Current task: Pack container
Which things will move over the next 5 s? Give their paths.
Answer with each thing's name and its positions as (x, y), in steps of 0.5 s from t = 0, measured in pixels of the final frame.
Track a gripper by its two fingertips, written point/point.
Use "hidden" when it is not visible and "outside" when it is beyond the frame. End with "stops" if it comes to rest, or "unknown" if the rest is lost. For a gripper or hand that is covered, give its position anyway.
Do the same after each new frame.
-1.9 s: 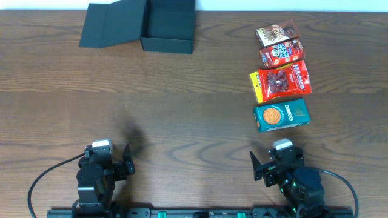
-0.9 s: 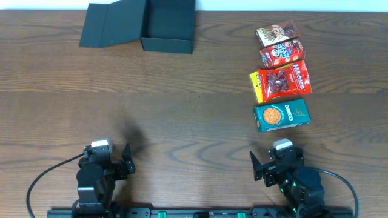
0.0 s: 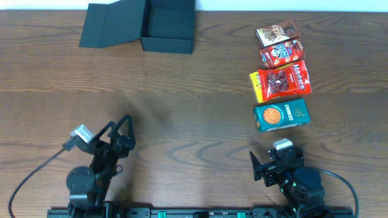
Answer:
dark green box with hinged lid: (142, 24) (142, 24) (142, 24) (142, 24) (147, 26) (166, 48) (187, 68) (189, 71) (191, 74) stops
robot's left gripper: (114, 122)/(128, 114) (127, 76)/(143, 56) (153, 47)/(164, 24) (161, 53)/(166, 36) (160, 51)/(161, 50) (161, 80)/(161, 80) (161, 84)/(162, 84) (160, 90)/(160, 90) (164, 92)/(165, 92) (152, 87)/(169, 86) (149, 56)/(171, 55)

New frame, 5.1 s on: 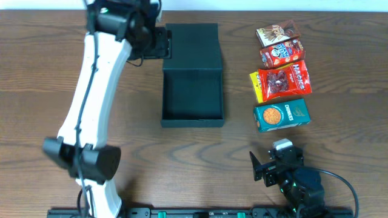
teal Chunkies cookie box: (282, 115) (282, 115) (282, 115) (282, 115) (282, 115) (282, 115) (282, 115) (281, 115) (279, 100) (275, 76) (217, 74)
robot's left gripper: (147, 52)/(170, 50) (141, 55)/(167, 54) (139, 43)/(173, 44) (143, 26)/(175, 25) (141, 36)/(171, 33) (141, 35)/(171, 34) (141, 37)/(171, 36) (141, 37)/(171, 37) (140, 35)/(170, 36) (119, 32)/(149, 30) (114, 33)/(144, 31)
robot's right gripper: (251, 153)/(280, 142) (245, 144)/(273, 131) (273, 116)/(298, 115) (305, 55)/(335, 60) (295, 31)/(317, 36) (273, 91)/(298, 105) (276, 100)/(293, 123) (273, 104)/(287, 128) (273, 110)/(285, 126) (260, 69)/(277, 80) (205, 79)/(225, 80)

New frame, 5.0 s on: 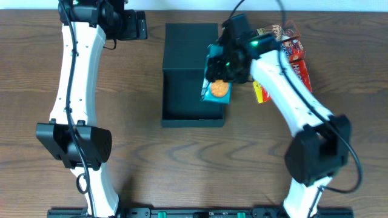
teal Chunkies cookie box: (217, 74) (210, 88) (209, 97) stops
red Hacks candy bag: (285, 81) (285, 81) (285, 81) (285, 81) (285, 81) (289, 79) (287, 76) (207, 63) (187, 88) (184, 94) (182, 96)
red Hello Panda box: (283, 53) (283, 53) (283, 53) (282, 53) (282, 53) (280, 50) (277, 46) stops
robot's left gripper: (114, 33)/(144, 31) (104, 36)/(134, 33) (104, 37)/(134, 33) (104, 37)/(134, 33) (104, 37)/(134, 33) (104, 36)/(134, 33) (104, 36)/(134, 32) (88, 35)/(118, 29) (57, 43)/(85, 31) stops
robot's right gripper: (205, 79)/(225, 80) (200, 93)/(219, 92) (197, 95)/(223, 93) (245, 60)/(273, 69) (267, 66)/(286, 83) (282, 73)/(283, 75) (284, 71)/(284, 71) (206, 66)/(206, 66) (187, 88)/(187, 88) (183, 95)/(183, 95) (183, 92)/(183, 92)

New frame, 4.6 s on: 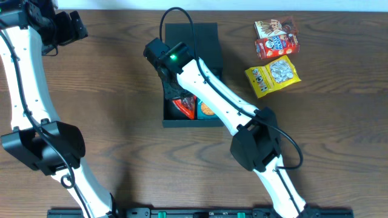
yellow Hacks candy bag: (272, 76) (272, 76) (272, 76) (272, 76) (272, 76) (272, 76) (272, 76) (272, 76) (273, 81) (273, 86) (273, 90)
red Hello Panda box: (277, 46) (277, 46) (277, 46) (277, 46) (277, 46) (277, 46) (277, 46) (277, 46) (278, 52) (279, 60) (279, 64)
brown chocolate stick box: (275, 28) (275, 28) (275, 28) (275, 28) (275, 28) (275, 28) (275, 28) (275, 28) (274, 35) (271, 43) (267, 47)
robot's right gripper: (180, 95)/(188, 94) (181, 89)/(181, 89) (182, 91)/(182, 91) (196, 50)/(196, 50) outside (261, 6)/(261, 6) (284, 12)/(284, 12) (280, 24)/(280, 24) (279, 35)/(279, 35) (273, 47)/(273, 47) (276, 35)/(279, 36)

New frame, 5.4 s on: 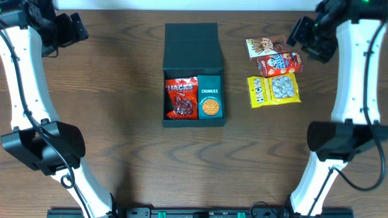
yellow Hacks candy bag: (273, 90) (273, 90) (273, 90) (274, 90) (273, 91) (273, 91) (271, 91) (265, 89) (270, 71) (227, 53) (201, 82)
robot's right gripper: (284, 47)/(304, 58) (272, 80)/(290, 89) (270, 87)/(286, 94) (277, 95)/(277, 95) (278, 79)/(292, 83) (297, 83)/(308, 90) (291, 85)/(300, 92) (284, 89)/(284, 89) (283, 70)/(283, 70) (236, 37)/(236, 37) (199, 80)/(199, 80)

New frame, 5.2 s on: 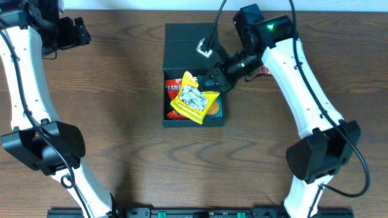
yellow Hacks candy bag: (194, 98) (184, 97) (179, 96) (180, 95) (181, 95) (182, 95) (184, 94) (185, 94) (184, 94) (182, 95) (181, 96)
robot's right gripper: (199, 90)/(199, 90) (190, 87)/(190, 87) (186, 87)/(186, 87) (180, 85)/(193, 72) (195, 69)/(198, 68) (168, 95)/(168, 95) (180, 111)/(180, 111) (195, 83)/(195, 83) (208, 73)/(208, 73) (195, 82)/(195, 82) (188, 87)/(188, 87)

